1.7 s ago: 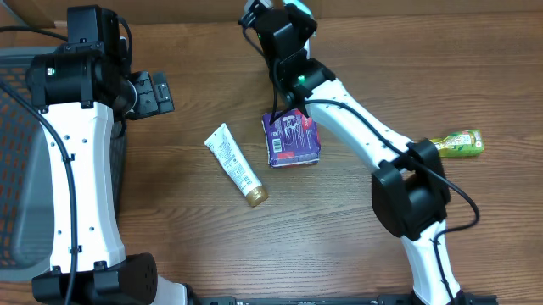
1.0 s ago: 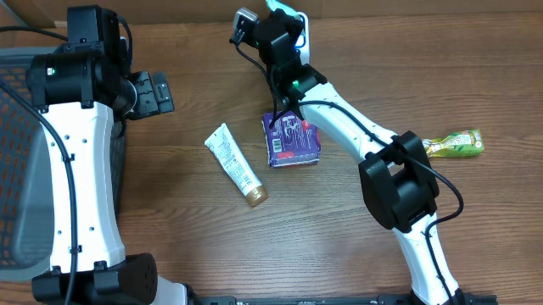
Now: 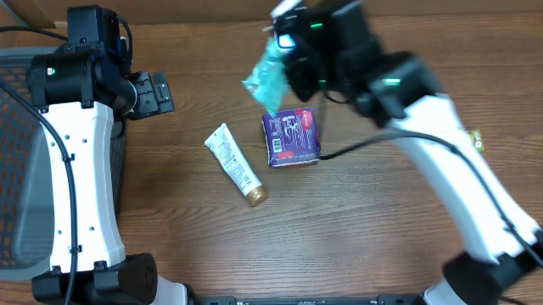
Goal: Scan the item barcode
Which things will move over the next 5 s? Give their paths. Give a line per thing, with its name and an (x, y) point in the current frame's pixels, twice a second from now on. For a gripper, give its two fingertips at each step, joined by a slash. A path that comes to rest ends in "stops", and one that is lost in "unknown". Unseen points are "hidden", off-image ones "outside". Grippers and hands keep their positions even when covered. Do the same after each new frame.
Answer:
teal packet: (268, 78) (355, 101) (407, 118) (405, 127) stops
robot's right gripper: (293, 63)/(293, 63) (409, 86)/(409, 86) (418, 111)/(418, 111) (411, 105)/(448, 123) (390, 83)/(428, 103) (337, 105)/(372, 118) (282, 137)/(297, 138) (280, 124)/(294, 125) (296, 96)/(310, 96) (285, 108)/(302, 106) (299, 104)/(318, 99)

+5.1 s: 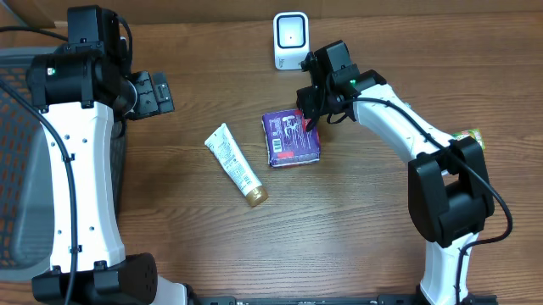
purple pack: (291, 137) (291, 137) (293, 143) (295, 147) (295, 147) (295, 147) (296, 148) (295, 147) (295, 155) (290, 157) (288, 157)
robot's right gripper: (298, 106)/(317, 100) (301, 125)/(318, 120) (316, 149)/(328, 149) (306, 148)/(329, 147) (306, 138)/(330, 124) (303, 137)/(317, 128) (311, 146)/(325, 145) (301, 134)/(324, 135) (307, 150)/(327, 151) (302, 147)/(313, 149) (315, 122)/(331, 124)

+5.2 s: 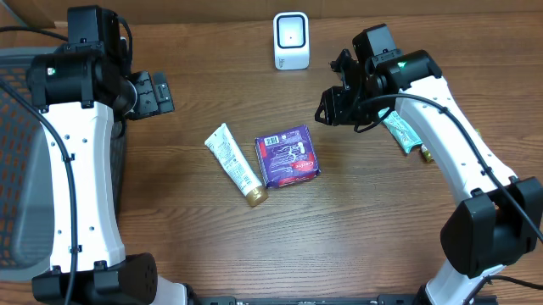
purple pack: (288, 157) (288, 157) (288, 157) (291, 152) (301, 126) (311, 100) (320, 76) (319, 64) hidden (318, 5) (313, 11)
robot's right gripper: (316, 119)/(335, 118) (303, 144)/(328, 141) (292, 148)/(316, 144) (298, 156)/(308, 155) (302, 157)/(304, 157) (320, 120)/(323, 119) (336, 77)/(338, 76) (336, 66)/(338, 66) (345, 11)/(346, 11) (319, 8)/(320, 7) (313, 4)/(314, 4)

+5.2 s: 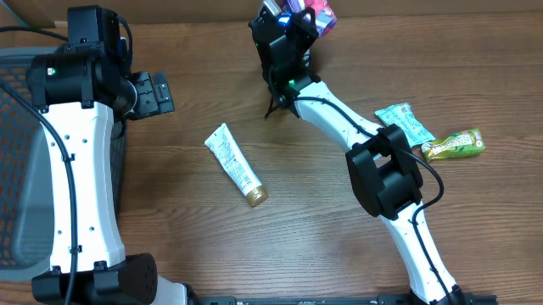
purple pack: (310, 14) (315, 13) (312, 15) (303, 21) (294, 26) (349, 67) (405, 108) (420, 114) stops
robot's right gripper: (312, 16)/(313, 16) (317, 12)/(318, 11) (319, 22)/(319, 21) (319, 16)/(319, 16) (316, 49)/(317, 48) (411, 75)/(412, 75) (431, 107)/(442, 113) (405, 94)/(428, 106) (288, 120)/(322, 115) (252, 151)/(280, 137) (248, 165)/(272, 155)

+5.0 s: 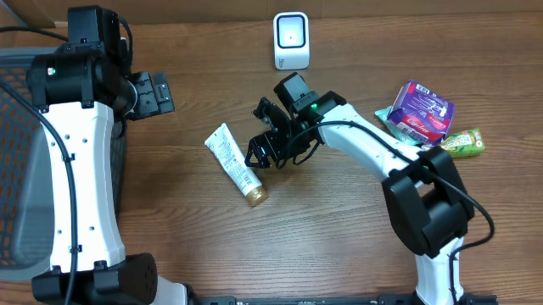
white tube with gold cap: (236, 164) (236, 164) (239, 162) (241, 164) (234, 165) (233, 165) (231, 164) (236, 158) (253, 154) (255, 152) (257, 150)
robot's right gripper: (248, 165)/(272, 155) (238, 187)/(260, 175) (255, 184)/(279, 168) (294, 147)/(320, 137) (261, 162)/(282, 163) (242, 155)/(264, 161) (227, 160)/(253, 165) (231, 161)/(249, 163) (254, 165)/(272, 163) (253, 169)/(270, 163) (259, 166)/(261, 165)

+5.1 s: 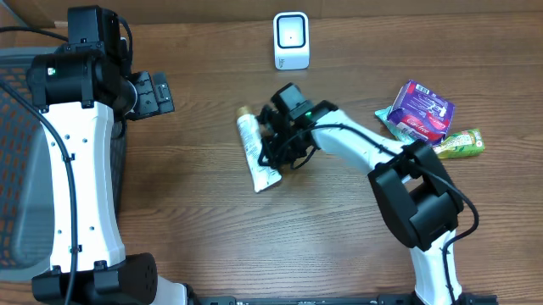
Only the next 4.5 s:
white tube with gold cap: (257, 150) (261, 138) (265, 126) (283, 92) (301, 58) (315, 31) (325, 14) (314, 10) (307, 16) (304, 24)
robot's right gripper: (263, 162)/(265, 162) (280, 134)/(281, 134) (273, 140)/(273, 139) (291, 112)/(291, 112) (310, 82)/(310, 82) (327, 45)/(327, 45) (330, 38)/(330, 38) (327, 35)/(327, 35) (317, 33)/(317, 33) (322, 42)/(322, 42)

